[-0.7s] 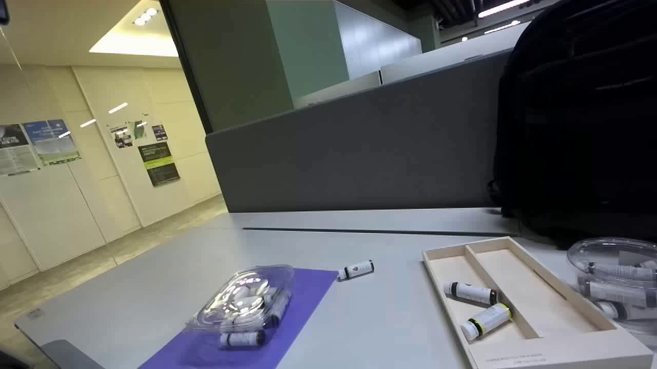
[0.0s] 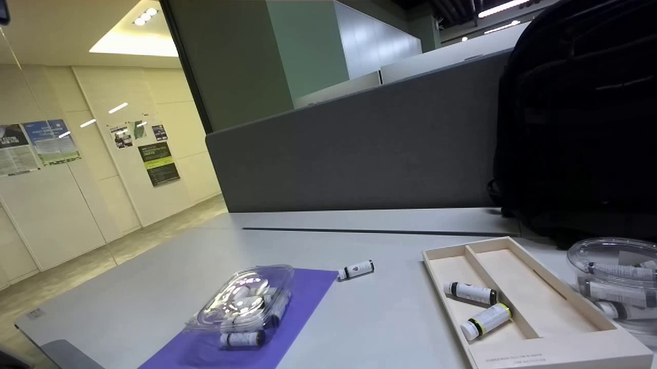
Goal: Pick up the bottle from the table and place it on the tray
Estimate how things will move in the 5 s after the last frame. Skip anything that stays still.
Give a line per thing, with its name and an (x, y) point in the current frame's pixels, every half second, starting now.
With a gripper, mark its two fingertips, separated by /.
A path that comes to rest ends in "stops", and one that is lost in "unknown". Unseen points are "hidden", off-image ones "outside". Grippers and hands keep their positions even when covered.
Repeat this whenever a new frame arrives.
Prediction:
black robot gripper: outside outside (233, 46)/(214, 83) (313, 127)/(291, 132) (326, 149)/(306, 141) (364, 167)/(353, 154) (378, 205)/(374, 195) (367, 230)/(365, 220) (365, 250)/(363, 239) (368, 264)/(364, 254) (366, 267)/(362, 258)

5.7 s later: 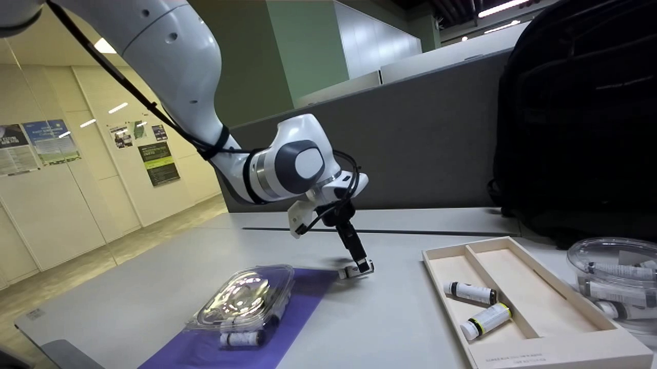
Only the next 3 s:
small white bottle with dark base: (356, 270) (373, 256) (390, 243) (414, 229) (446, 234) (450, 258) (439, 266)
black robot gripper: (364, 271)/(360, 263) (379, 259)/(373, 253) (394, 248)/(386, 242) (414, 235)/(410, 232) (427, 221)/(433, 225) (409, 220)/(414, 227) (394, 225)/(396, 232)

